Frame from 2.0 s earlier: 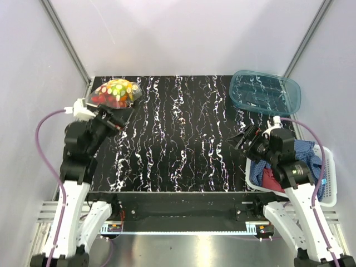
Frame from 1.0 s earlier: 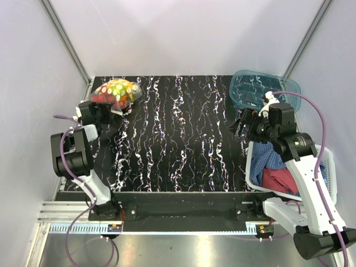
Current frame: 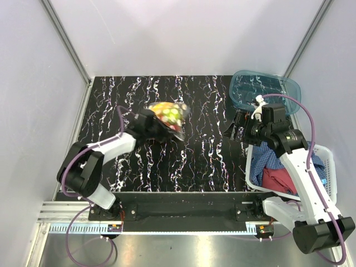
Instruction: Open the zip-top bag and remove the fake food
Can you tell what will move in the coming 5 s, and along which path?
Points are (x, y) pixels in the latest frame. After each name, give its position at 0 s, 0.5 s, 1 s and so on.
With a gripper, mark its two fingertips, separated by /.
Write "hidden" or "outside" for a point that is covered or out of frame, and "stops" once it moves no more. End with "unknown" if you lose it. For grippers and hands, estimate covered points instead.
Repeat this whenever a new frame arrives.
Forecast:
clear polka-dot zip-top bag: (168, 118) (170, 123) (170, 123) (170, 123) (170, 123) (170, 123) (172, 124) (177, 133) (180, 138) (180, 141) (192, 143)
red fake fruit bunch with leaf: (167, 127) (166, 130) (166, 130) (166, 130) (166, 130) (166, 130) (168, 129) (171, 136) (174, 142) (175, 145) (187, 144)
yellow fake bananas: (163, 108) (166, 110) (166, 110) (166, 110) (166, 110) (166, 110) (165, 113) (164, 128) (162, 139) (159, 141) (172, 139)
fake orange: (163, 113) (164, 117) (164, 117) (164, 117) (164, 117) (164, 117) (169, 119) hidden hidden hidden (180, 145)
green fake apple: (174, 115) (180, 117) (180, 117) (180, 117) (180, 117) (180, 117) (183, 120) (188, 129) hidden hidden (202, 147)
robot's left gripper: (175, 132)/(175, 131) (173, 133)/(185, 126) (128, 131)/(138, 122) (147, 151)/(151, 145) (147, 144)/(152, 138) (143, 142)/(146, 136) (146, 133)/(146, 133) (161, 135)/(162, 134) (167, 134)/(167, 133) (162, 133)/(170, 125) (164, 123)/(175, 126)
robot's right gripper: (224, 135)/(240, 139) (222, 139)/(238, 143) (221, 139)/(236, 144) (221, 142)/(236, 147) (220, 143)/(234, 149) (220, 142)/(234, 148) (211, 140)/(226, 142) (179, 141)/(192, 131) (172, 143)/(180, 130) (176, 138)/(176, 138) (191, 133)/(191, 133)

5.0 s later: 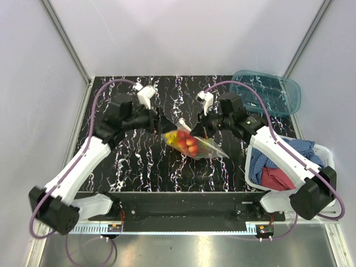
clear polka-dot zip-top bag: (192, 144) (195, 148) (196, 150) (196, 153) (196, 153) (195, 153) (201, 155) (199, 157) (196, 157) stops
red fake fruit bunch with leaf: (188, 144) (190, 147) (193, 149) (195, 151) (194, 152) (193, 153) (196, 154) (195, 155) stops
yellow fake bananas: (172, 139) (176, 142) (177, 144) (179, 145) (178, 146) (177, 145) (183, 147) (181, 149) stops
fake orange: (180, 145) (184, 150) (186, 153) (187, 156) (186, 157) (185, 157) (191, 159) (189, 161) stops
green fake apple: (202, 147) (207, 150) (208, 153) (208, 156) (207, 157) (207, 157) (212, 161) (210, 162) (207, 162) stops
robot's left gripper: (167, 123)/(177, 127) (182, 127)/(185, 130) (188, 129)/(188, 129) (194, 133)/(194, 133) (193, 134)/(193, 134) (194, 131)/(194, 131) (193, 130)/(197, 132) (195, 133)/(195, 133) (193, 136)/(193, 136) stops
robot's right gripper: (191, 134)/(191, 134) (193, 136)/(193, 136) (193, 136)/(195, 135) (189, 128)/(195, 123) (188, 128)/(192, 125) (194, 138)/(196, 137) (197, 137)/(197, 137) (197, 138)/(197, 138) (191, 130)/(194, 127) (191, 129)/(193, 128) (192, 131)/(192, 131)

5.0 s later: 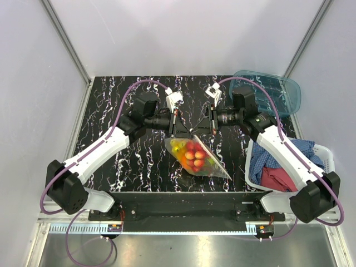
clear polka-dot zip-top bag: (196, 157) (191, 151) (185, 137) (184, 134) stops
red fake fruit bunch with leaf: (194, 156) (190, 151) (183, 138) (183, 135) stops
yellow fake bananas: (179, 149) (174, 145) (172, 131) (170, 128) (168, 132) stops
fake orange: (187, 161) (182, 157) (178, 144) (177, 141) stops
green fake apple: (207, 162) (203, 157) (195, 150) (195, 145) (197, 138) stops
robot's left gripper: (193, 136)/(193, 136) (187, 127)/(187, 127) (179, 109)/(179, 109) (179, 108)/(179, 108) (181, 109)/(181, 109) (181, 110)/(181, 110) stops
robot's right gripper: (192, 132)/(192, 132) (196, 136)/(196, 136) (206, 155)/(206, 155) (205, 155)/(212, 153) (199, 127)/(207, 126) (203, 126)/(209, 125) (200, 130)/(205, 129) (202, 127)/(207, 126) (201, 125)/(205, 125) (201, 130)/(206, 130) (199, 131)/(203, 131)

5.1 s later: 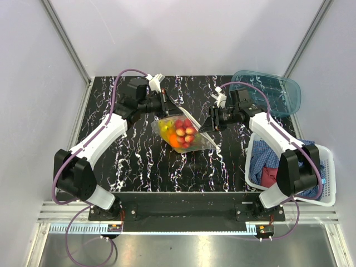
clear polka-dot zip-top bag: (184, 133) (184, 132) (185, 138) (191, 138) (189, 128) (182, 128) (186, 132) (183, 132) (183, 132) (188, 134) (184, 140)
red fake fruit bunch with leaf: (185, 133) (185, 132) (187, 138) (191, 140) (184, 128) (178, 127) (182, 132) (179, 131) (179, 132) (183, 133) (186, 140)
yellow fake bananas: (167, 130) (167, 130) (167, 140) (178, 143) (186, 127) (178, 127) (181, 130) (177, 130) (177, 130) (182, 131) (172, 142)
fake orange: (176, 140) (175, 140) (177, 145) (185, 147) (185, 135) (179, 136) (185, 139) (181, 139) (181, 139) (185, 139) (174, 146)
green fake apple: (196, 140) (195, 140) (196, 137) (200, 135) (202, 135) (192, 139) (199, 140) (194, 143) (195, 142) (199, 142) (187, 156)
robot's left gripper: (182, 112)/(182, 112) (180, 112)/(184, 111) (174, 126)/(185, 125) (162, 143)/(176, 141) (167, 154)/(175, 151) (150, 136)/(158, 130) (165, 140)/(171, 136) (160, 135)/(167, 128) (162, 139)/(168, 133) (169, 135)/(169, 135) (177, 126)/(177, 126)
robot's right gripper: (199, 131)/(203, 131) (200, 129)/(200, 129) (198, 124)/(198, 124) (196, 122)/(196, 122) (187, 106)/(187, 106) (186, 112)/(186, 112) (186, 113)/(186, 113) (187, 114)/(187, 114) (187, 114)/(187, 114) (188, 115)/(188, 115) (201, 132)/(201, 132)

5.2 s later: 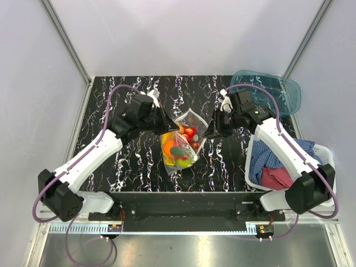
clear polka-dot zip-top bag: (182, 141) (189, 146) (190, 148) (188, 150) (187, 151) (186, 151) (184, 149) (182, 148) (181, 147) (182, 147) (188, 145)
red fake fruit bunch with leaf: (186, 142) (193, 145) (195, 147) (194, 148) (198, 143) (205, 116) (237, 96) hidden hidden hidden hidden
yellow fake bananas: (169, 145) (175, 148) (176, 150) (174, 151) (172, 152) (173, 151) (172, 149) (172, 148) (171, 148) (172, 147) (177, 147)
fake orange: (171, 148) (177, 150) (179, 151) (177, 151) (179, 150) (181, 150) (179, 149) (178, 148) (177, 148) (178, 147) (184, 146)
green fake apple: (184, 160) (189, 163) (190, 164) (188, 165) (186, 166) (185, 167) (182, 167) (180, 166) (179, 165) (180, 164) (186, 163)
robot's left gripper: (178, 127)/(178, 127) (186, 130)/(186, 130) (189, 131)/(189, 131) (192, 133)/(192, 133) (188, 138)/(188, 138) (185, 138)/(185, 138) (179, 136)/(179, 136) (178, 135)/(178, 135) (178, 134)/(178, 134) (175, 132)/(175, 132) (182, 131)/(182, 131)
robot's right gripper: (204, 136)/(207, 137) (203, 131)/(209, 132) (193, 143)/(203, 145) (192, 144)/(197, 145) (195, 129)/(201, 129) (203, 108)/(209, 109) (237, 80)/(243, 82) (256, 76)/(263, 79) (241, 94)/(256, 100) (202, 120)/(209, 122) (194, 126)/(199, 126)

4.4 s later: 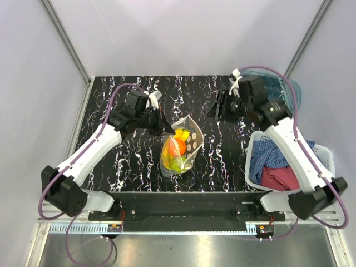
clear polka-dot zip-top bag: (181, 147) (187, 145) (191, 145) (191, 150) (188, 155) (183, 157) (180, 159) (184, 154) (184, 156) (180, 155) (179, 155)
yellow fake bananas: (171, 147) (176, 147) (181, 147) (179, 150) (172, 154) (166, 156) (162, 156) (167, 154) (168, 154) (164, 151) (163, 150)
fake orange: (177, 147) (183, 146) (188, 145) (189, 146) (186, 151) (181, 153) (180, 154) (185, 152) (185, 153) (184, 149) (183, 147)
green fake apple: (179, 164) (185, 163) (191, 162) (194, 163) (190, 167) (185, 170) (181, 170) (181, 169) (183, 169) (181, 166) (181, 164)
robot's left gripper: (175, 132)/(175, 132) (181, 133)/(181, 133) (188, 131)/(188, 131) (195, 131)/(195, 131) (195, 136)/(195, 136) (192, 139)/(192, 139) (190, 142)/(190, 142) (193, 140)/(193, 140) (196, 141)/(196, 141) (194, 142)/(194, 142) (195, 139)/(195, 139)
robot's right gripper: (207, 116)/(215, 118) (194, 126)/(199, 127) (196, 131)/(202, 132) (189, 142)/(199, 143) (186, 148)/(199, 151) (180, 151)/(190, 155) (180, 153)/(186, 155) (186, 151)/(186, 151) (185, 151)/(193, 153) (183, 150)/(194, 155) (183, 145)/(193, 150)

